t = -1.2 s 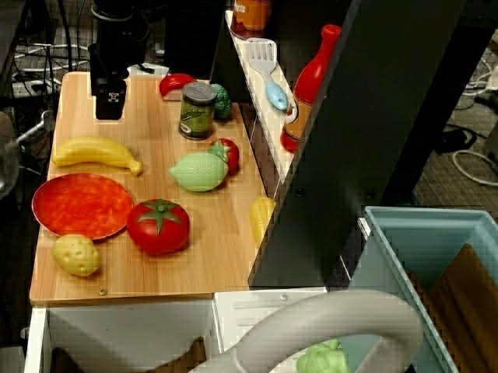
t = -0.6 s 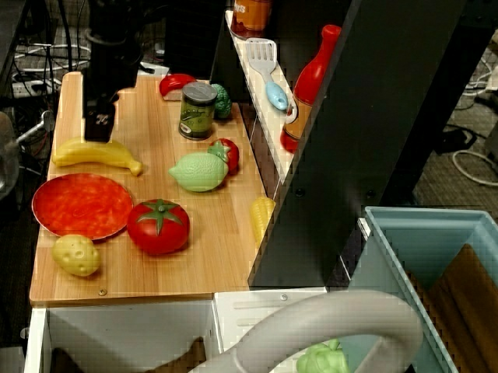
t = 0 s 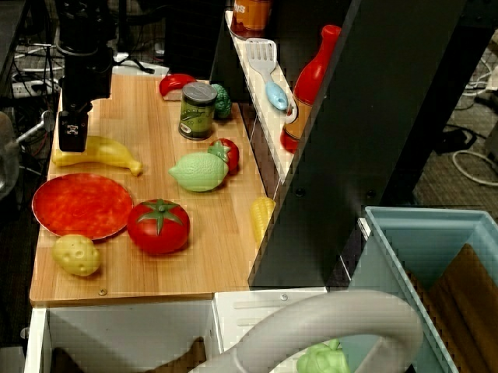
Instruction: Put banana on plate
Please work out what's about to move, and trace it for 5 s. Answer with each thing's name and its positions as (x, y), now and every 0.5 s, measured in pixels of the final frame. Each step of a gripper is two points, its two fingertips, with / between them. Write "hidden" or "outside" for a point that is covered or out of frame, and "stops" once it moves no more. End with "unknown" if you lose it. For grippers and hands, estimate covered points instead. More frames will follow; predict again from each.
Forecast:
yellow banana: (97, 153) (97, 153) (100, 152) (102, 147) (96, 143) (79, 141) (61, 138) (53, 147) (49, 162) (50, 170) (54, 169)
red plate: (82, 206) (82, 206) (82, 206) (82, 206) (82, 206) (82, 206) (82, 206) (81, 203) (77, 199) (75, 195) (75, 195)
black robot gripper: (72, 151)/(79, 114) (74, 148)/(79, 112) (89, 149)/(94, 114) (98, 157)/(102, 122) (96, 162)/(100, 127) (78, 159)/(83, 128) (59, 157)/(66, 130) (49, 167)/(57, 140) (44, 184)/(53, 156) (44, 192)/(54, 164) (48, 190)/(58, 162)

